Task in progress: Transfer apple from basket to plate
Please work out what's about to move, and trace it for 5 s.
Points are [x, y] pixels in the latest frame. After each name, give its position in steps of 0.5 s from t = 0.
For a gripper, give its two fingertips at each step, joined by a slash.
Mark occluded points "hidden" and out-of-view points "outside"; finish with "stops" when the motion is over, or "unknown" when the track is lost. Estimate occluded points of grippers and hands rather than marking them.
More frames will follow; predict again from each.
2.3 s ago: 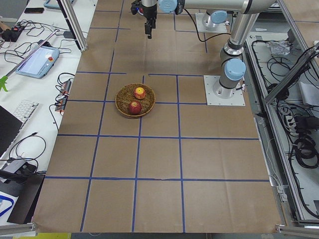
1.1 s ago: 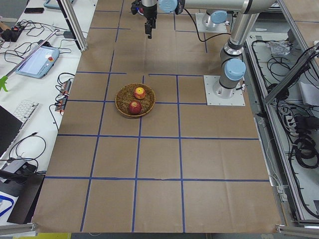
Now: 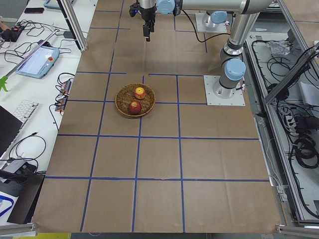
red-yellow apple: [140, 93] [140, 93] [140, 93] [140, 93] [140, 93] [138, 91] [137, 88] [137, 72] [141, 59] [144, 51] [144, 48]
robot's left gripper: [149, 41]/[153, 33] [146, 53]/[149, 43] [139, 73]/[143, 64] [137, 90]/[142, 81] [138, 96]/[143, 85] [138, 96]/[142, 88] [135, 91]/[138, 85] [136, 73]/[138, 68] [143, 56]/[144, 51] [145, 48]/[146, 43] [144, 45]/[145, 41]

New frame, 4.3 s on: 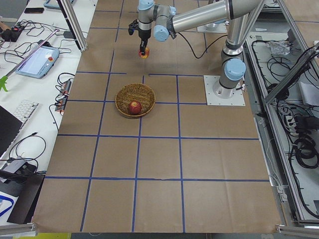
robot's left gripper: [145, 51]/[147, 46] [144, 45]/[146, 41] [144, 46]/[145, 42] [144, 48]/[145, 44] [142, 49]/[145, 43] [140, 42]/[143, 34] [143, 35]/[147, 26] [152, 35]/[155, 25] stops
robot's right gripper: outside outside outside outside outside outside outside [151, 1]/outside [147, 16]/[148, 9] [143, 34]/[144, 26] [141, 45]/[142, 37]

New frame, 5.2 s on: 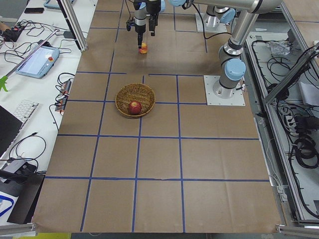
red-yellow apple: [143, 48] [143, 48] [143, 48] [142, 43] [140, 28] [140, 7] hidden hidden hidden hidden hidden
robot's right gripper: [141, 48]/[142, 40] [142, 52]/[143, 44] [143, 52]/[144, 46] [142, 50]/[143, 45] [140, 35]/[141, 31] [139, 10]/[140, 6] outside outside outside [148, 1]/outside outside

